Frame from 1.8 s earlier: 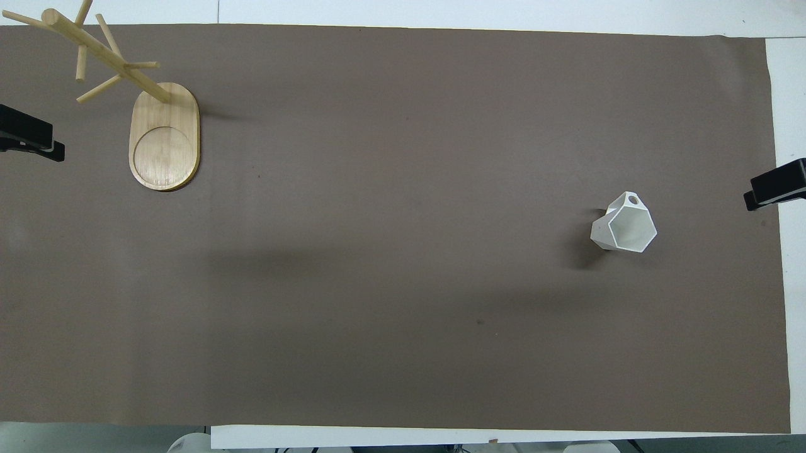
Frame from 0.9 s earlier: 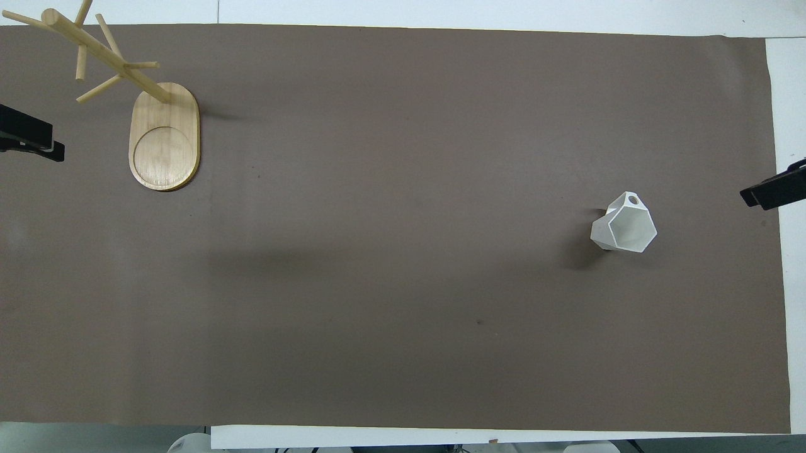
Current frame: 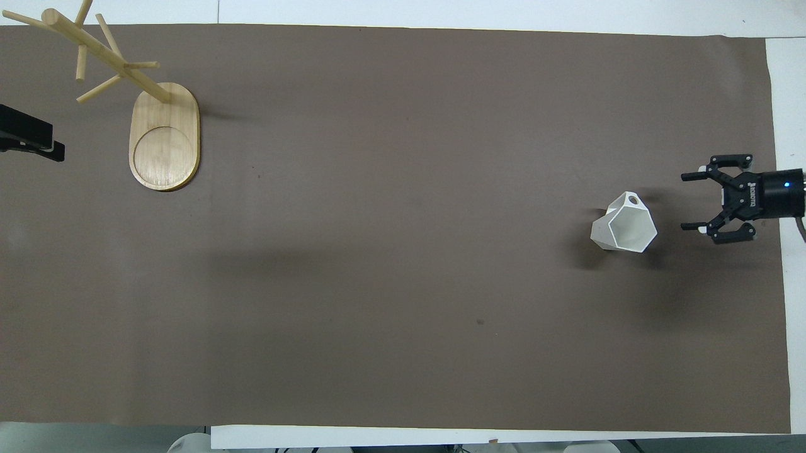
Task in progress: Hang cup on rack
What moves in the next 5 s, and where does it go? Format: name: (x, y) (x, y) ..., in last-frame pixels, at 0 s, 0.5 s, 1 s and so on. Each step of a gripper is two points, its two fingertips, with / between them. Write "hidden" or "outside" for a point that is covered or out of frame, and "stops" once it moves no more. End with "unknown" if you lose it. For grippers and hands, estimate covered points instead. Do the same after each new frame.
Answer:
white faceted cup: (623, 225) (623, 225) (623, 225) (619, 226) (614, 226) (562, 202) (454, 181) (385, 172) (377, 175) stops
robot's left gripper: (55, 152)/outside (55, 152)/outside (55, 152)/outside (55, 152)/outside (55, 152)/outside (52, 154)/outside (73, 158)/(3, 165) (272, 169)/(206, 179) (355, 180)/(294, 192) (375, 183)/(327, 191) (357, 187)/(353, 188)
robot's right gripper: (681, 179)/(681, 224) (639, 211)/(638, 255) (624, 207)/(623, 252) (611, 210)/(611, 255) (593, 215)/(594, 252) (530, 188)/(535, 228) (415, 162)/(412, 205) (379, 163)/(371, 207) stops

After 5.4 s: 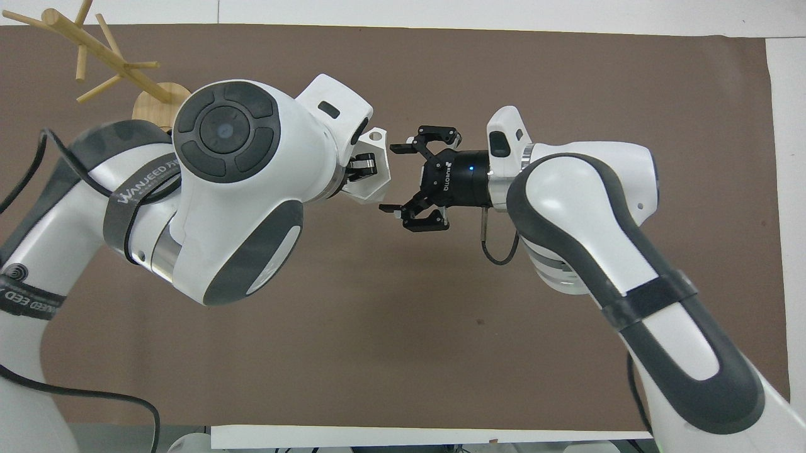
white faceted cup: (363, 169) (280, 109) (239, 96) (205, 97) (185, 85) (172, 80) (160, 86) stops
robot's left gripper: (340, 176)/(337, 177) (261, 121)/(258, 122) (224, 106)/(223, 107) (188, 113)/(187, 115) (171, 102)/(170, 104) (165, 99)/(164, 101) (150, 102)/(149, 105) (156, 101)/(145, 122) (159, 130)/(131, 167) (121, 132)/(71, 163) (101, 187)/(35, 195)
robot's right gripper: (391, 151)/(381, 205) (511, 156)/(513, 210) (617, 166)/(622, 219) (731, 143)/(722, 200) outside/(795, 208) outside/(782, 210) outside/(762, 206) stops

